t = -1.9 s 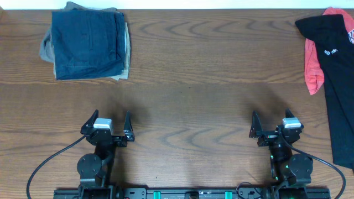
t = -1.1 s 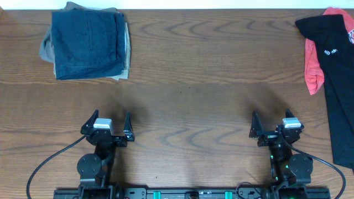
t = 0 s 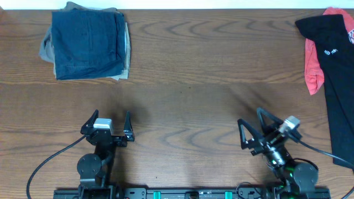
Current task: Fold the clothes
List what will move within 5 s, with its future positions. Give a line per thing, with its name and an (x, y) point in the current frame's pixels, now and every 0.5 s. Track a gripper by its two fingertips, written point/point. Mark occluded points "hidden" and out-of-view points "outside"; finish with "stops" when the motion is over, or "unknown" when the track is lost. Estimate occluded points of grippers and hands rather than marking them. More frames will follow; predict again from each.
black shirt: (337, 77) (337, 77) (337, 77) (337, 77) (337, 77) (337, 77) (337, 77) (337, 76) (335, 75) (307, 71) (224, 85)
robot's right gripper: (242, 120)/(258, 109) (257, 105)/(283, 91) (302, 35)/(338, 42) (338, 38)/outside (340, 63)/outside (342, 78)/outside (338, 77)/outside (348, 83)/(348, 83) outside (308, 33)/(308, 33) (196, 73)/(198, 72)

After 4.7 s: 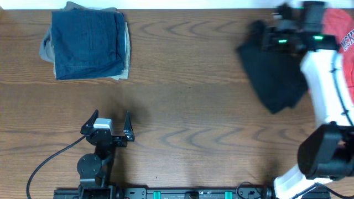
black shirt: (274, 67) (191, 97) (191, 98) (191, 98) (191, 98) (191, 98) (194, 97) (208, 91) (233, 88) (235, 91) (235, 91)
robot's right gripper: (258, 37)/(258, 37) (179, 95)/(186, 91) (216, 77)/(243, 72) (222, 69)/(244, 68) (217, 71)/(238, 70) (209, 82)/(227, 78) (224, 81)/(225, 81) (262, 69)/(263, 69) (299, 71)/(322, 82) (264, 59)/(288, 70) (180, 63)/(200, 61)

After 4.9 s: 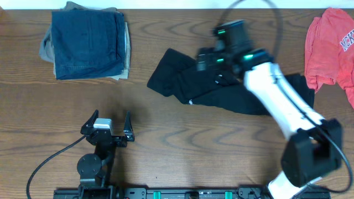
black shirt: (235, 91) (233, 91) (222, 96) (205, 104) stops
robot's right gripper: (196, 57)/(217, 58) (171, 86)/(190, 82) (166, 101)/(168, 101) (142, 113)/(163, 105) (192, 78)/(218, 74) (248, 71)/(275, 77) (210, 68)/(234, 69) (185, 88)/(205, 83) (183, 94)/(193, 90) (196, 94)/(196, 94) (204, 80)/(204, 80)

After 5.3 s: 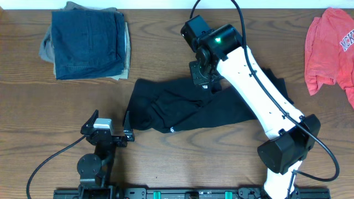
robot's left gripper: (98, 111)/(128, 113) (98, 111)/(128, 113) (98, 111)/(128, 113) (98, 111)/(128, 113) (100, 111)/(130, 114) (134, 117)/(154, 128) (136, 114)/(156, 121) (145, 113)/(169, 119) (159, 104)/(182, 113) (162, 103)/(184, 111) (165, 101)/(183, 108)
robot's right gripper: (207, 79)/(207, 79) (202, 72)/(211, 71) (201, 71)/(230, 68) (230, 80)/(257, 85) (232, 93)/(256, 102) (230, 92)/(252, 105) (229, 95)/(250, 108) stops

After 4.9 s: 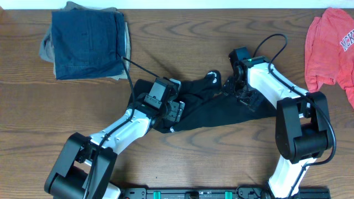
black shirt: (207, 103) (207, 103) (207, 103) (207, 103) (206, 103) (206, 104) (198, 109) (192, 113) (190, 115) stops
robot's left gripper: (165, 102)/(183, 108) (168, 99)/(186, 106) (170, 102)/(187, 109) (169, 102)/(178, 106) (172, 105)/(173, 105) (160, 106)/(161, 106) (143, 130)/(143, 131) (144, 158)/(145, 159) (134, 160)/(135, 160) stops
robot's right gripper: (229, 94)/(250, 108) (229, 94)/(250, 107) (229, 94)/(250, 107) (229, 94)/(250, 107) (230, 94)/(251, 108) (251, 96)/(273, 113) (267, 95)/(292, 115) (261, 96)/(287, 113) (239, 75)/(262, 86) (234, 80)/(253, 86) (231, 85)/(245, 89)

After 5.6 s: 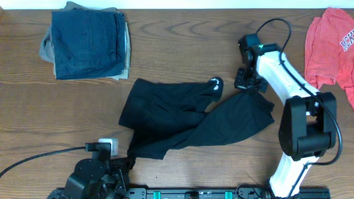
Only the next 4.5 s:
black shirt: (190, 117) (190, 120) (192, 123) (194, 126) (196, 122) (195, 120) (186, 121) (176, 123) (168, 125) (168, 127)
robot's left gripper: (131, 160)/(132, 160) (130, 159)/(131, 159) (130, 159)/(131, 159) (130, 159)/(131, 159) (131, 135)/(132, 135) (119, 113)/(120, 113) (99, 110)/(99, 109) (93, 108)/(93, 108) (85, 109)/(86, 109) (84, 108)/(85, 108)
robot's right gripper: (249, 90)/(249, 90) (275, 102)/(275, 102) (270, 127)/(298, 141) (250, 118)/(277, 130) (212, 129)/(238, 127) (193, 127)/(214, 114) (185, 150)/(196, 127) (178, 155)/(184, 135) (176, 152)/(183, 136) (172, 151)/(178, 136)

